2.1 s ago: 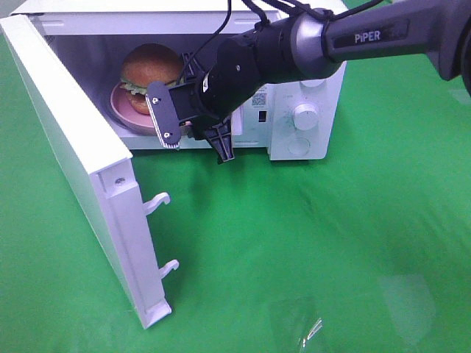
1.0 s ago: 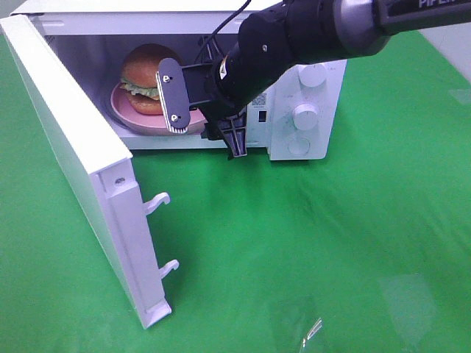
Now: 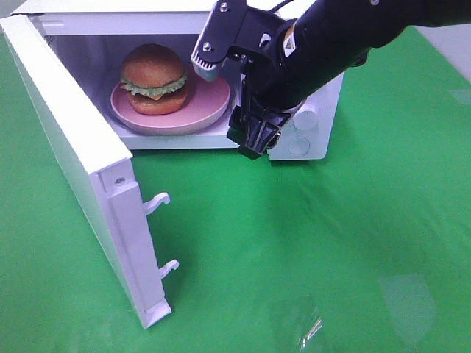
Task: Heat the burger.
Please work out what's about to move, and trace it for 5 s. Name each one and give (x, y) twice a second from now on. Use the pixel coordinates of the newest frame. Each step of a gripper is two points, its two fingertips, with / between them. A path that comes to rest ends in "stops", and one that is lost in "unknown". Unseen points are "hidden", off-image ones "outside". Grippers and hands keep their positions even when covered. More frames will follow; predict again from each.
right gripper: (231, 131)/(249, 68) (281, 137)/(312, 74) (344, 197)/(384, 140) outside outside outside outside outside outside outside outside

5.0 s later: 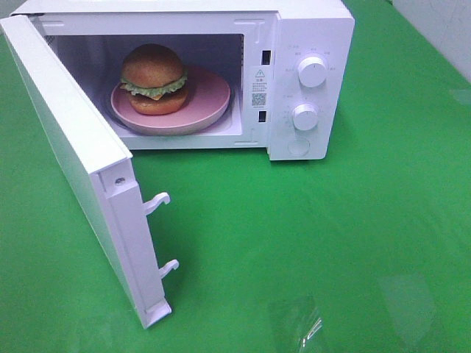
white microwave door: (83, 158) (83, 158) (83, 158) (83, 158) (83, 158) (83, 158) (83, 158) (95, 152) (134, 124) (148, 104) (149, 98)
left gripper: outside outside outside outside outside outside (18, 121)/(20, 130) (60, 135)/(61, 143) (102, 126)/(103, 135) (138, 104)/(140, 112) (182, 95)/(183, 102)

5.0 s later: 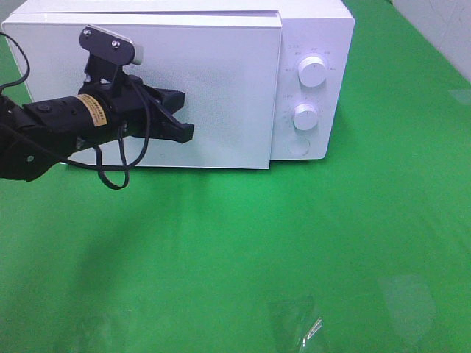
left gripper: (182, 95)/(183, 102) (222, 95)/(224, 101) (233, 97)/(236, 103) (244, 98)/(247, 104) (225, 92)/(230, 97) (163, 74)/(169, 79) (116, 90)/(120, 154) outside outside outside outside

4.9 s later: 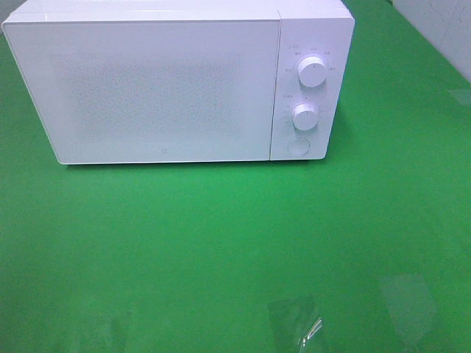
right gripper: outside outside outside outside outside outside outside outside outside (358, 77)/(419, 81) (323, 114)/(381, 118)

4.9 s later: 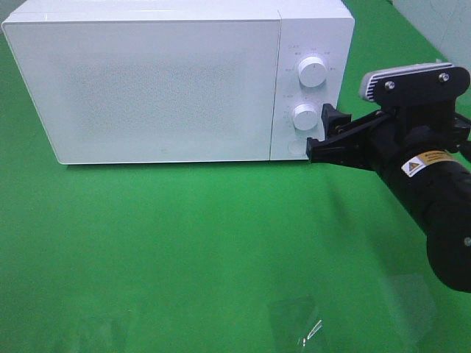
right gripper: (327, 109)/(386, 113) (309, 137)/(362, 138) (286, 128)/(333, 128) (282, 119)/(328, 119) (285, 115)/(322, 115) (291, 116)/(318, 117) (294, 112)/(315, 120) (302, 107)/(306, 127) (305, 104)/(303, 130) (301, 104)/(299, 134) (293, 97)/(292, 137)

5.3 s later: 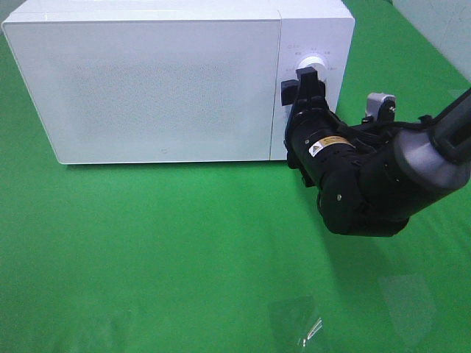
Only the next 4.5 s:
right gripper: (287, 87)/(290, 134) (269, 112)/(293, 140) (253, 154)/(264, 152) (287, 195)/(299, 179) (358, 212)/(369, 199) (406, 210)/(414, 201) outside outside outside outside

